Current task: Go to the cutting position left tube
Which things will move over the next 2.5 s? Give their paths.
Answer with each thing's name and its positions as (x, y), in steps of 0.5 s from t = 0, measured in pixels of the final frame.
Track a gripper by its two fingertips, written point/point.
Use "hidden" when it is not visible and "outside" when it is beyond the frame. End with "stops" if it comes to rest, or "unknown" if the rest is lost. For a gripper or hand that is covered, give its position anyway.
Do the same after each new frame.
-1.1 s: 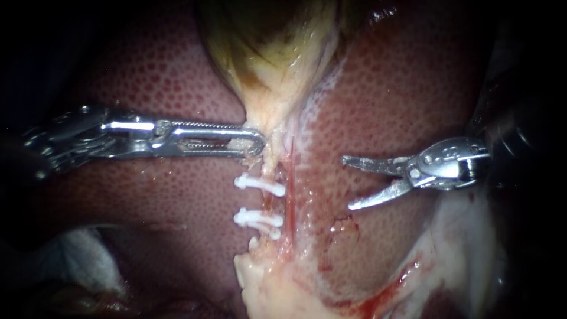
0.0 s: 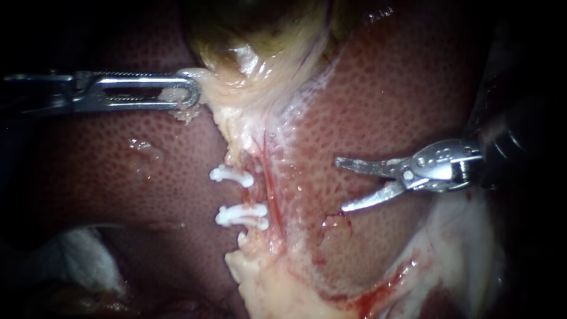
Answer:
left gripper: (199, 94)/(196, 85) (202, 99)/(199, 90) (206, 104)/(203, 96) (207, 105)/(204, 97) stops
right gripper: (336, 161)/(342, 209) (289, 171)/(289, 215) (243, 182)/(236, 222) (230, 183)/(224, 222) (217, 184)/(212, 223) (206, 185)/(203, 223)

